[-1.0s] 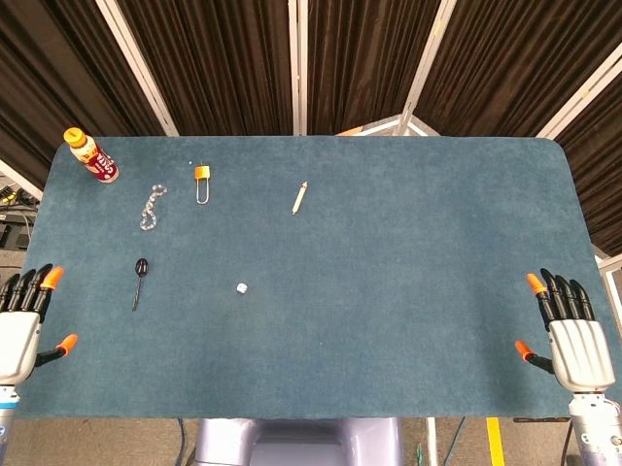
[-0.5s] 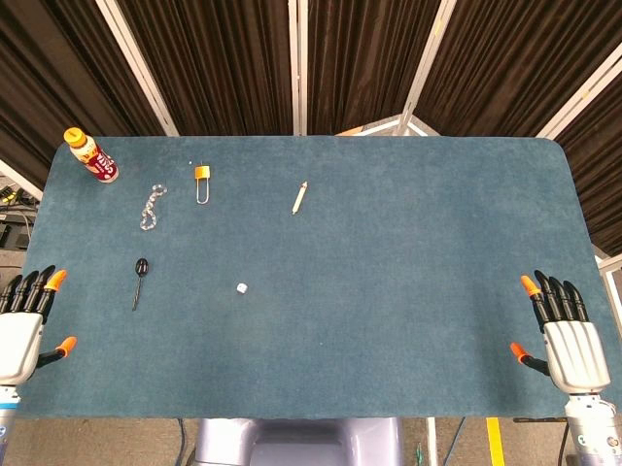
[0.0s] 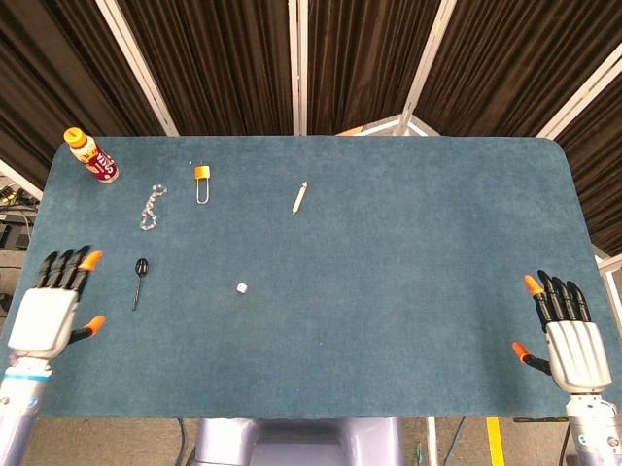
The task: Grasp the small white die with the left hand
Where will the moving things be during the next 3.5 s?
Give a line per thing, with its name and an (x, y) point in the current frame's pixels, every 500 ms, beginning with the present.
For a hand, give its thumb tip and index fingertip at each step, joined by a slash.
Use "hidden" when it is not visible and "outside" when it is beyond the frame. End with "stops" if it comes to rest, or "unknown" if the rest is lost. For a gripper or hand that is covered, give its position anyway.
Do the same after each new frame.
small white die: (242, 288) (242, 288) (242, 288) (242, 288) (242, 288) hidden (252, 280) (266, 282)
left hand: (102, 317)/(100, 252) (178, 290)/(190, 259) (228, 296)/(243, 273) (231, 300)/(250, 270) (236, 300)/(253, 275) (240, 294)/(248, 282) (246, 282)/(255, 267) (248, 270)/(262, 242)
right hand: (515, 344)/(527, 277) (520, 340)/(538, 272) (528, 339)/(548, 271) (527, 340)/(548, 271) (530, 338)/(552, 270) stops

